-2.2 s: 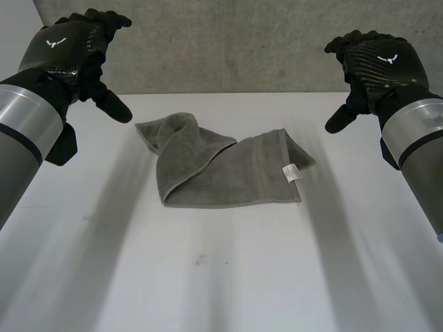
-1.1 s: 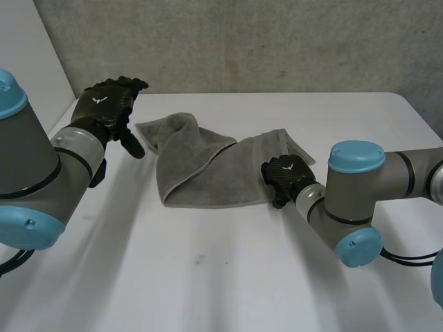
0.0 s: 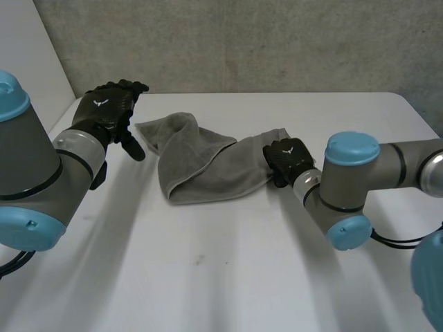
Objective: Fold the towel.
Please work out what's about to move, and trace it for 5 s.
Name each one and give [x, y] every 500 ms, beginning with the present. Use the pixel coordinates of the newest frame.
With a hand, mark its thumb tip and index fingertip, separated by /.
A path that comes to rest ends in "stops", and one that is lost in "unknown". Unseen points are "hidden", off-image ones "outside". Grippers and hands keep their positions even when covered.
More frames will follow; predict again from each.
gray towel: [220, 161] [229, 163] [233, 166] [223, 172] [214, 178] [207, 184] [213, 178] [225, 190] [234, 199] [244, 207] [245, 207]
left robot hand: [141, 158]/[147, 89] [169, 171]/[180, 120] [191, 179]/[204, 145] [185, 171]/[195, 141] [179, 162]/[186, 138] [175, 159]/[181, 138] [172, 170]/[178, 146] [194, 209]/[202, 180] [201, 201]/[221, 170] [204, 178]/[237, 148] [223, 199]/[242, 187]
right robot hand: [277, 183]/[270, 167] [306, 192]/[297, 174] [320, 202]/[311, 180] [274, 213]/[272, 179] [228, 225]/[232, 179] [198, 221]/[209, 186] [255, 171]/[252, 149] [303, 207]/[292, 189] [319, 217]/[307, 199] [329, 215]/[316, 196] [325, 221]/[313, 203]

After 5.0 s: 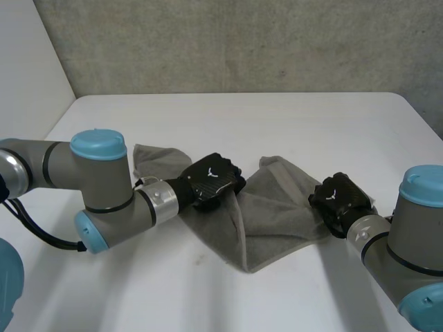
gray towel: [245, 207] [242, 159] [241, 132] [250, 178] [247, 181] [243, 162] [234, 199] [224, 131] [225, 109] [242, 170] [251, 179]
left robot hand: [223, 199]/[242, 187] [181, 162]/[194, 144] [150, 145]/[159, 123] [155, 200]/[168, 176] [144, 215]/[158, 183] [121, 159]/[130, 138] [129, 166]/[140, 145] [118, 124]/[126, 102] [115, 124]/[122, 100] [127, 177]/[137, 151] [124, 174]/[133, 149]
right robot hand: [325, 221]/[313, 203] [325, 165]/[315, 145] [327, 139]/[318, 118] [335, 211]/[325, 193] [334, 211]/[322, 192] [357, 176]/[343, 156] [356, 191]/[339, 173] [344, 149]/[331, 133] [336, 153]/[323, 128] [344, 223]/[324, 181] [355, 245]/[334, 199]

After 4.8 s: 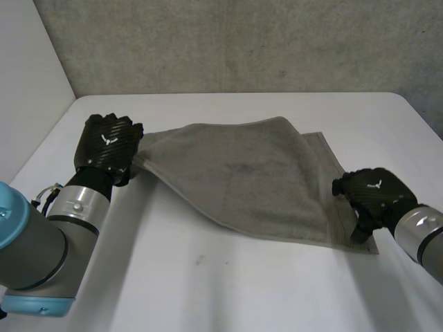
gray towel: [252, 179] [249, 180] [248, 177] [248, 177] [249, 180] [249, 180] [249, 180] [249, 180] [248, 178] [247, 182] [246, 186]
left robot hand: [129, 176]/[138, 150] [116, 172]/[124, 147] [116, 173]/[124, 149] [117, 174]/[124, 150] [117, 175]/[125, 152] [118, 176]/[125, 153] [118, 177]/[125, 153] [118, 178]/[126, 155] [119, 179]/[127, 156] [126, 175]/[134, 154] [135, 170]/[143, 151]
right robot hand: [356, 239]/[336, 192] [352, 254]/[332, 210] [354, 235]/[340, 207] [359, 237]/[348, 213] [366, 249]/[353, 221] [365, 240]/[354, 216] [366, 229]/[356, 208] [356, 246]/[345, 223] [353, 239]/[344, 222] [354, 219]/[344, 203] [356, 198]/[344, 180]

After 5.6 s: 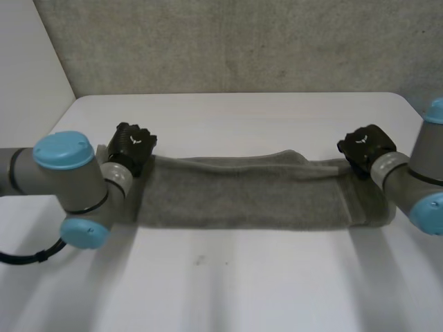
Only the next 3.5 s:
gray towel: [245, 192] [245, 190] [246, 188] [240, 189] [230, 194] [226, 197] [230, 197] [233, 202]
left robot hand: [146, 165]/[153, 147] [143, 176]/[156, 141] [139, 188]/[159, 135] [127, 186]/[147, 125] [110, 176]/[125, 113] [120, 167]/[131, 98] [155, 191]/[168, 123] [168, 208]/[183, 142]
right robot hand: [357, 172]/[343, 152] [364, 190]/[351, 165] [370, 208]/[358, 178] [315, 212]/[302, 183] [220, 206]/[203, 184] [225, 204]/[200, 162] [286, 210]/[268, 176] [278, 191]/[264, 169]

